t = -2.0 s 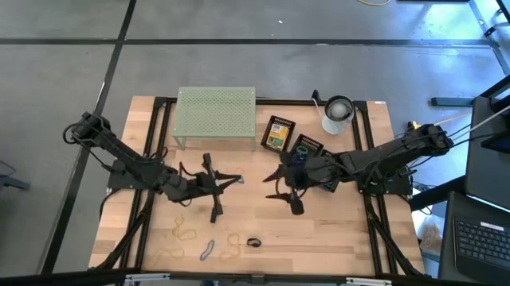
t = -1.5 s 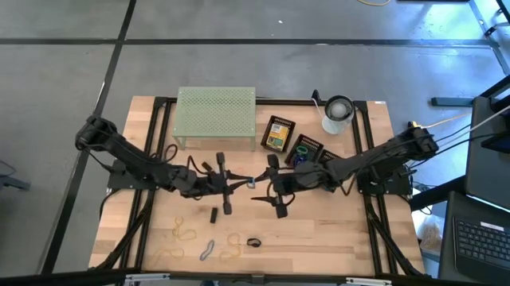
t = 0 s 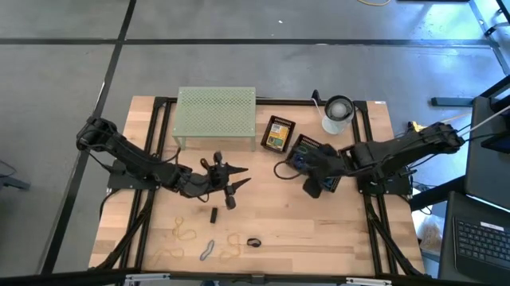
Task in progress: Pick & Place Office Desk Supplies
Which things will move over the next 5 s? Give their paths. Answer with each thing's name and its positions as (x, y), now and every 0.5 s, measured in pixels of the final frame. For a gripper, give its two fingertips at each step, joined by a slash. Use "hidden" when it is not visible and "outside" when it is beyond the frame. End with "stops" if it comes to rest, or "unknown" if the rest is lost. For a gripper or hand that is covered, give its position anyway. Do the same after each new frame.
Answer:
black hair tie: (207, 167) (207, 167) (207, 167) hidden hidden hidden hidden hidden hidden (249, 173) (261, 183)
robot's left gripper: (248, 170)/(251, 179) (247, 176)/(250, 184) (239, 183)/(241, 192) (221, 181)/(223, 189) (209, 165)/(212, 172) (210, 163)/(210, 170) (209, 169)/(208, 174) (215, 173)/(215, 173) (252, 175)/(251, 175) (251, 176)/(251, 176) (263, 184)/(263, 185)
robot's right gripper: (304, 173)/(304, 173) (326, 176)/(326, 176) (324, 177)/(329, 172) (322, 179)/(331, 170) (322, 179)/(331, 170) (322, 179)/(331, 170) (321, 179)/(329, 170) (320, 180)/(329, 171) (297, 178)/(305, 169) (271, 177)/(274, 162) (259, 193)/(260, 176)

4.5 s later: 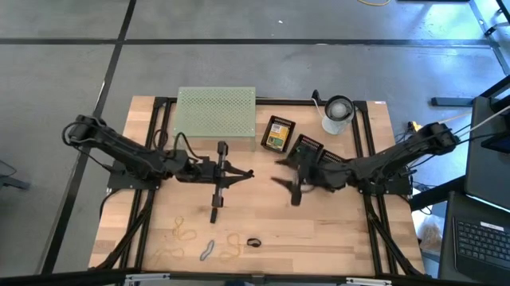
black hair tie: (249, 173) (261, 183) (265, 182) (265, 187) hidden hidden hidden hidden hidden hidden hidden
robot's left gripper: (251, 176)/(251, 176) (263, 184)/(263, 185) (266, 182)/(266, 183) (266, 188)/(266, 189) (264, 185)/(263, 197) (252, 188)/(252, 200) (236, 186)/(238, 195) (217, 195)/(220, 204) (211, 204)/(214, 214) (211, 207)/(216, 215) (213, 209)/(214, 212)
robot's right gripper: (271, 177)/(274, 162) (259, 193)/(260, 176) (259, 196)/(259, 182) (259, 189)/(259, 189) (263, 181)/(263, 180) (300, 175)/(300, 175) (322, 179)/(322, 179) (329, 181)/(330, 180) (324, 181)/(333, 173) stops

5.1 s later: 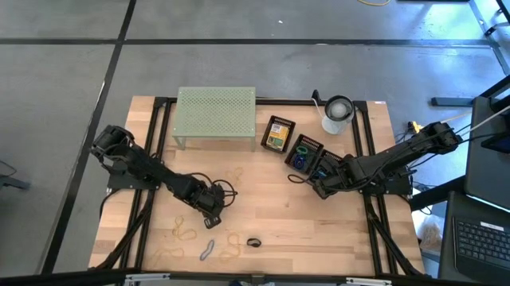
black hair tie: hidden hidden (256, 192) (259, 190) (263, 187) (265, 185) (266, 180) (267, 173) hidden hidden hidden
robot's left gripper: (213, 210)/(214, 211) (227, 204)/(227, 204) (253, 188)/(253, 188) (255, 184)/(255, 184) (260, 182)/(260, 182) (261, 182)/(261, 182) (261, 181)/(261, 182) (256, 177)/(258, 186) (248, 177)/(250, 186) (238, 168)/(243, 177) (235, 167)/(240, 176)
robot's right gripper: (323, 181)/(333, 171) (318, 175)/(328, 166) (286, 180)/(292, 168) (264, 197)/(264, 179) (255, 193)/(255, 176) (255, 190)/(256, 180) (255, 184)/(255, 184) (274, 172)/(274, 172) (317, 173)/(317, 173) (326, 174)/(328, 173) (325, 178)/(334, 170)

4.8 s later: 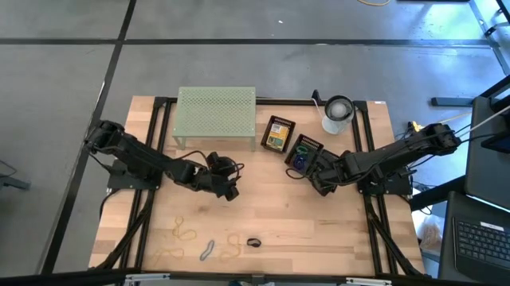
robot's left gripper: (235, 168)/(240, 177) (234, 169)/(239, 177) (234, 177)/(239, 185) (236, 183)/(237, 183) (248, 180)/(248, 180) (254, 172)/(254, 173) (250, 178)/(250, 178) (256, 183)/(256, 183) (259, 175)/(259, 176) (259, 176)/(259, 176) (257, 169)/(258, 176)
robot's right gripper: (325, 176)/(331, 170) (329, 179)/(338, 170) (329, 179)/(338, 170) (330, 179)/(337, 172) (330, 178)/(336, 173) (309, 169)/(314, 164) (269, 192)/(269, 180) (252, 193)/(252, 173) (252, 194)/(251, 179) (251, 187)/(251, 186) (252, 186)/(252, 185)

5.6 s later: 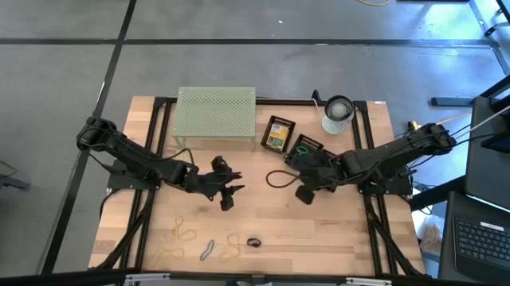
light blue-gray hair tie: (207, 250) (207, 250) (207, 250) (207, 250) (207, 250) (207, 250) (208, 251) (209, 252) hidden (247, 203) (252, 191)
robot's left gripper: (242, 178)/(244, 186) (238, 190)/(239, 198) (236, 196)/(236, 205) (224, 215)/(222, 224) (217, 216)/(215, 226) (214, 227)/(210, 236) (215, 241)/(210, 248) (215, 242)/(214, 242) (226, 228)/(226, 228) (249, 193)/(249, 193) (251, 182)/(251, 182)
robot's right gripper: (298, 178)/(298, 178) (331, 166)/(331, 166) (339, 163)/(340, 163) (333, 169)/(341, 162) (327, 180)/(337, 167) (320, 185)/(329, 172) (318, 186)/(327, 173) (316, 187)/(325, 174) (311, 188)/(320, 175) (287, 189)/(292, 174) (266, 195)/(264, 174)

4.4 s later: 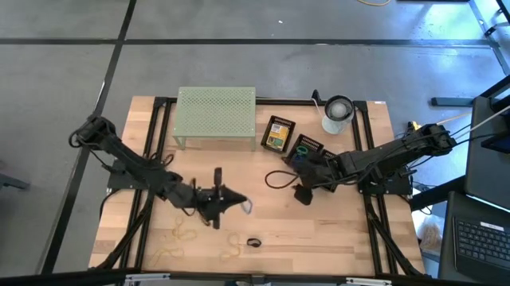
light blue-gray hair tie: (246, 205) (251, 193) (254, 187) (257, 182) (259, 180) (259, 182) (259, 181) hidden hidden hidden hidden
robot's left gripper: (247, 199)/(247, 199) (251, 182)/(251, 183) (254, 181)/(254, 181) (257, 172)/(257, 172) (258, 170)/(258, 170) (259, 171)/(259, 171) (258, 171)/(258, 175) (254, 180)/(254, 190) (250, 189)/(250, 198) (249, 190)/(249, 199) (231, 205)/(230, 214)
robot's right gripper: (293, 188)/(299, 173) (267, 192)/(266, 173) (259, 205)/(255, 184) (261, 209)/(254, 188) (259, 206)/(254, 188) (257, 195)/(256, 193) (256, 192)/(256, 192) (277, 181)/(277, 181) (322, 171)/(322, 171) (328, 166)/(330, 165) (328, 170)/(334, 162)

